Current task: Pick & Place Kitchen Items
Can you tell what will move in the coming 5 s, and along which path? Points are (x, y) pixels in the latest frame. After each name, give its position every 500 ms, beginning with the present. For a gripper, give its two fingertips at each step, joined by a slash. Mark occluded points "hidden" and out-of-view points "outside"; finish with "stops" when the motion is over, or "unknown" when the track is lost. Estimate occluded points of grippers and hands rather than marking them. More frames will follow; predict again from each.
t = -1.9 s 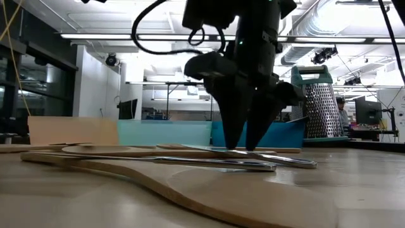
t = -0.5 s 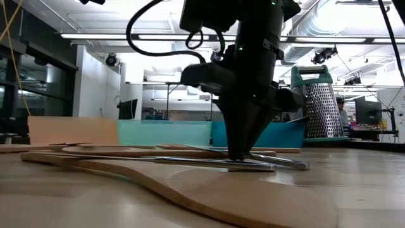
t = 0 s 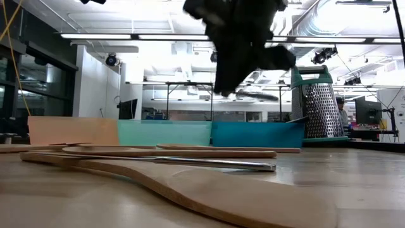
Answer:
silver table knife: (241, 94) (249, 44) (244, 23) (232, 3) hidden hidden hidden hidden hidden (174, 46) (164, 85)
robot's left gripper: (106, 1)/outside outside (177, 3)/outside outside outside outside outside outside (199, 8)/(200, 3) (170, 66)/(172, 64) (157, 106)/(159, 105)
robot's right gripper: (220, 93)/(223, 94) (243, 42)/(245, 43) (235, 16)/(236, 17) outside outside outside outside outside outside outside outside

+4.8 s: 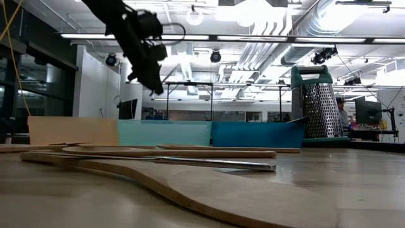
silver table knife: (164, 80) (166, 95) (167, 110) (168, 120) hidden hidden hidden hidden hidden hidden hidden
robot's left gripper: (160, 94)/(162, 93) (149, 123)/(150, 123) (143, 134)/(144, 135) (142, 136)/(143, 137) (141, 136)/(143, 137) (135, 120)/(135, 120) (106, 97)/(106, 97) (92, 100)/(85, 97) (69, 124)/(46, 118) (74, 141)/(50, 138) (74, 150)/(49, 149)
robot's right gripper: outside outside outside outside/(249, 0) outside/(247, 3) outside/(246, 2) outside outside outside/(264, 2) outside/(271, 5) outside/(271, 5)

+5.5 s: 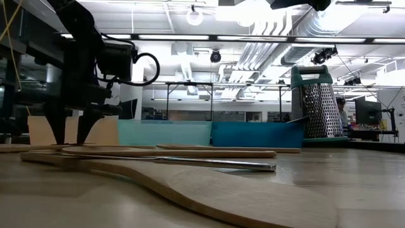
silver table knife: (72, 144) (76, 144) (79, 143) (84, 139) (100, 122) (135, 94) (164, 68) (169, 62) (167, 68) (164, 79) (161, 90)
robot's left gripper: (72, 152)/(55, 152) (71, 152)/(63, 152) (69, 152)/(65, 152) (73, 141)/(69, 141) (87, 127)/(85, 127) (130, 102)/(130, 101) (168, 72)/(168, 71) (169, 69)/(169, 68) (166, 68)/(167, 68) (168, 68)/(169, 68) (159, 94)/(160, 94)

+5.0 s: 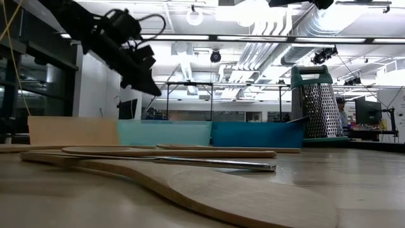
silver table knife: (161, 90) (162, 106) (173, 120) hidden hidden hidden hidden hidden hidden hidden hidden
robot's left gripper: (159, 94)/(160, 94) (162, 107)/(163, 107) (162, 123)/(162, 123) (154, 134)/(154, 134) (153, 135)/(154, 135) (153, 135)/(153, 136) (152, 135)/(153, 136) (148, 124)/(149, 123) (150, 89)/(152, 87) (145, 67)/(147, 64) (116, 55)/(116, 50)
robot's right gripper: outside/(269, 5) outside/(269, 8) outside/(269, 9) outside/(270, 10) outside/(270, 10) (263, 1)/(271, 11) (262, 1)/(270, 11) (262, 0)/(269, 11) outside/(267, 8) outside outside

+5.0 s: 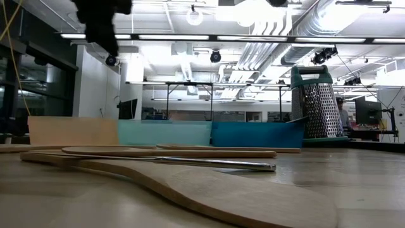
robot's left gripper: (116, 55)/(116, 50) (87, 50)/(86, 42) stops
robot's right gripper: outside outside outside outside outside (148, 52)/(155, 73) (177, 122)/(178, 125) (174, 163)/(175, 155) (184, 169)/(183, 161) (201, 175)/(199, 168) (203, 181)/(201, 176)

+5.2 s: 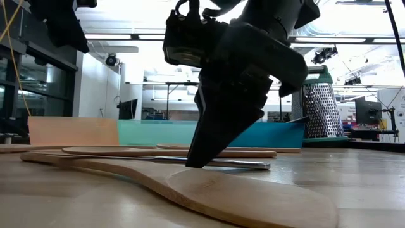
silver table knife: (161, 160) (169, 160) (190, 139) (203, 85) (212, 23) (206, 12) (202, 3) hidden hidden (226, 140) (209, 150)
wooden spoon: (168, 152) (168, 152) (168, 152) (168, 152) (168, 152) (168, 152) (168, 152) (168, 152) (179, 150) (221, 152) (259, 157)
robot's left gripper: (88, 50)/(87, 43) (87, 52)/(85, 44) (87, 52)/(85, 44) (91, 49)/(90, 42) (106, 44)/(106, 38) (130, 38)/(132, 33) (161, 20)/(166, 8) outside outside outside outside
robot's right gripper: (207, 197)/(206, 193) (196, 181)/(196, 180) (186, 147)/(187, 147) (208, 69)/(209, 71) (222, 26)/(223, 28) (205, 11)/(207, 13) outside outside outside outside outside

